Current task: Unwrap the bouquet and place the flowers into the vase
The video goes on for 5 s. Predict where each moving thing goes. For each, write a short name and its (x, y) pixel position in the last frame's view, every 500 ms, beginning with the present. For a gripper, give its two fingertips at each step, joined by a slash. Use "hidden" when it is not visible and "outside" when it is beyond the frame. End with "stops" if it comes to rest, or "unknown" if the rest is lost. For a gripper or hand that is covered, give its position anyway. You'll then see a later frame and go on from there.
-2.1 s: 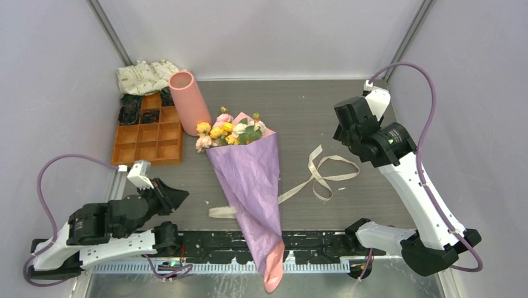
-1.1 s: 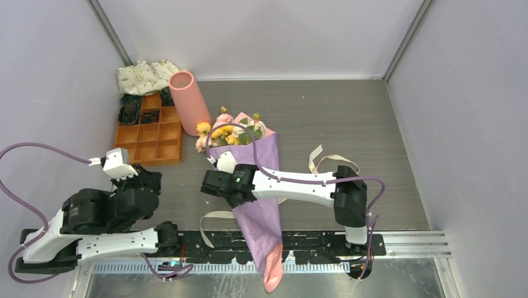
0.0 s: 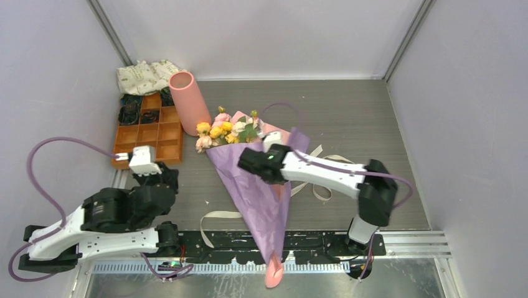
purple and pink wrapping paper: (259, 186) (279, 185) (288, 184) (288, 184) (289, 186) (283, 190) (271, 195) (261, 199) stops
robot's left gripper: (172, 170)/(178, 169) (225, 167)/(235, 168) (276, 153)/(289, 155) (273, 161)/(288, 166) (270, 170)/(270, 170) (222, 181)/(223, 181) (189, 209)/(191, 208) (176, 203)/(186, 200) (184, 153)/(200, 151) (240, 157)/(250, 156) (245, 152)/(253, 151)
robot's right gripper: (285, 174)/(285, 174) (322, 170)/(339, 174) (341, 138)/(366, 151) (338, 144)/(365, 154) (335, 144)/(361, 152) (311, 145)/(336, 150) (278, 154)/(300, 154) (260, 152)/(282, 150) (253, 132)/(272, 130) (307, 118)/(328, 123) (314, 124)/(336, 129)

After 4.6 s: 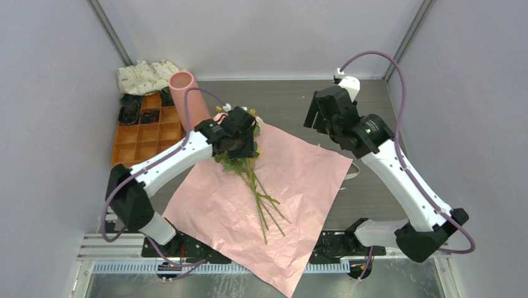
white flower stem: (252, 169) (252, 169) (252, 169) (251, 151) (249, 143) (250, 161) (257, 173) (262, 173) (262, 172) (257, 143) (227, 74)
robot's left gripper: (243, 156)/(253, 155) (244, 151)/(252, 150) (243, 150)/(250, 149) (247, 146)/(248, 146) (237, 106)/(239, 106) (244, 130)/(247, 130) (246, 134)/(253, 133) (257, 159)/(266, 161) (262, 166)/(271, 167) (267, 164)/(268, 164) (244, 86)/(245, 87)
robot's right gripper: (310, 117)/(331, 122) (315, 124)/(336, 129) (314, 125)/(335, 130) (312, 126)/(333, 131) (312, 126)/(332, 131) (312, 126)/(334, 131) (312, 129)/(334, 134) (312, 131)/(335, 135) (317, 130)/(341, 136) stops

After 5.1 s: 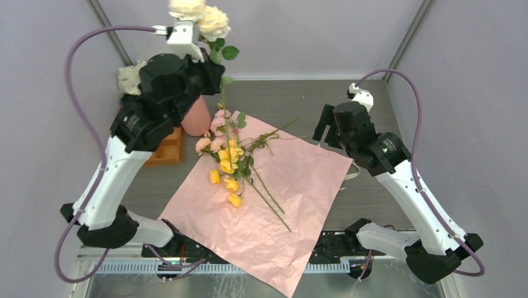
white flower stem: (218, 64) (182, 37) (160, 18) (166, 31) (170, 48) (178, 55) stops
yellow flower stem: (241, 160) (241, 160) (241, 160) (241, 160) (241, 160) (241, 160) (241, 160) (241, 160) (241, 160) (240, 160) (243, 176)
pink flower stem: (243, 153) (243, 153) (243, 153) (243, 153) (243, 153) (243, 153) (243, 153) (243, 153) (243, 153) (243, 153) (248, 163)
peach flower stem: (238, 175) (238, 175) (238, 175) (238, 175) (238, 175) (238, 175) (238, 175) (238, 175) (238, 175) (238, 175) (241, 187)
robot's left gripper: (222, 68)/(224, 68) (183, 16)/(185, 16) outside (156, 15)/(157, 15) (159, 37)/(170, 34) (169, 59)/(183, 55) (193, 98)/(203, 96) (234, 140)/(244, 138) (245, 132)/(258, 128) (247, 144)/(257, 142) (256, 156)/(257, 156)
robot's right gripper: (317, 129)/(341, 136) (310, 125)/(334, 131) (308, 124)/(331, 130) (308, 124)/(331, 130) (306, 124)/(329, 130) (297, 125)/(320, 130) (279, 138)/(299, 140) (290, 139)/(310, 141) (295, 146)/(317, 147) stops

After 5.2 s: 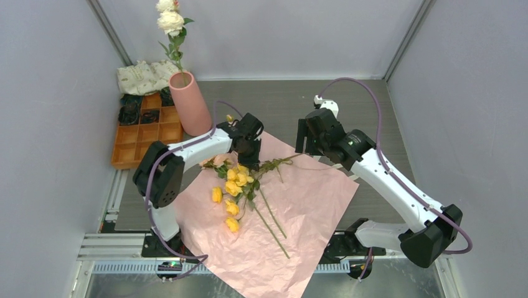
yellow flower stem: (245, 184) (245, 184) (245, 184) (244, 180) (243, 174) (243, 175) (241, 173) (237, 167) (239, 149) (252, 133) (258, 142)
peach flower stem: (242, 193) (242, 193) (242, 193) (241, 190) (241, 185) (241, 185) (240, 185) (237, 184) (236, 179) stops
robot's left gripper: (257, 169)/(258, 169) (245, 163)/(246, 163) (199, 145)/(201, 144) (195, 153)/(198, 152) (193, 153)/(196, 153) (195, 155)/(198, 155) (195, 157)/(198, 157) (194, 158)/(197, 157) (199, 157)/(203, 157) (228, 156)/(235, 155) (258, 154)/(264, 148)
robot's right gripper: (299, 145)/(320, 146) (284, 159)/(304, 156) (257, 176)/(273, 163) (250, 175)/(261, 163) (253, 167)/(254, 166) (243, 144)/(253, 137) (252, 158)/(262, 148) (255, 158)/(255, 157) (253, 128)/(254, 128) (263, 129)/(264, 129) (262, 131)/(263, 131)

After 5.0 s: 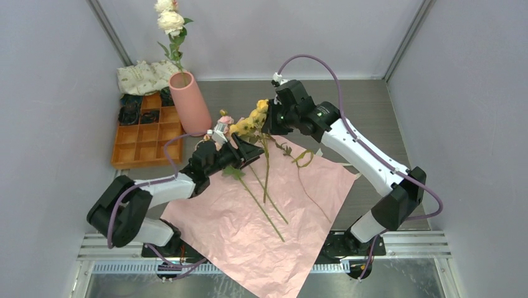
yellow flower stem: (258, 142) (259, 142) (260, 146) (261, 151) (260, 144) (250, 126) (201, 80) (179, 47) (173, 33) (180, 36) (205, 57)
robot's left gripper: (259, 155)/(264, 149) (259, 156)/(261, 150) (257, 147)/(258, 140) (260, 136)/(260, 129) (263, 128)/(263, 127) (249, 103)/(250, 103) (185, 50)/(186, 50) (161, 17)/(163, 16) outside outside (175, 19)/(175, 19)
robot's right gripper: (263, 130)/(264, 130) (267, 131)/(268, 131) (267, 133)/(268, 133) (265, 143)/(266, 144) (267, 145)/(268, 145) (266, 143)/(281, 143) (274, 137)/(293, 135) (275, 141)/(294, 139) (269, 144)/(290, 141) (264, 142)/(284, 138) (241, 126)/(251, 124)

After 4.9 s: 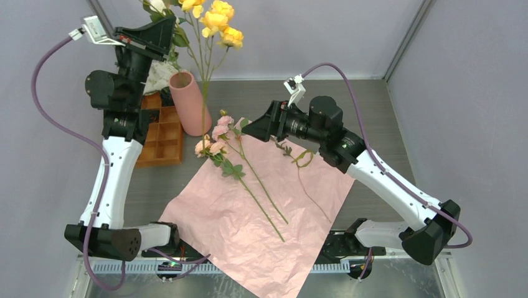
yellow flower stem: (204, 56) (210, 65) (213, 70) (215, 72) (217, 72) (223, 72) (220, 72) (221, 76) (213, 74) (193, 60) (172, 25)
robot's left gripper: (170, 15)/(171, 15) (188, 32)/(188, 32) (194, 37)/(195, 37) (201, 41)/(201, 41) (209, 47)/(210, 46) (225, 69)/(229, 70) (232, 78)/(235, 80) (232, 77)/(236, 80) (235, 72)/(235, 73) (194, 49)/(196, 49) (164, 2)/(166, 2)
robot's right gripper: (243, 129)/(255, 126) (220, 117)/(227, 117) (210, 120)/(215, 120) (215, 115)/(219, 115) (217, 118)/(219, 117) (227, 119)/(228, 118) (224, 121)/(225, 121) (222, 127)/(223, 127) (221, 133)/(227, 128) (254, 123)/(273, 111) (266, 124)/(291, 116)

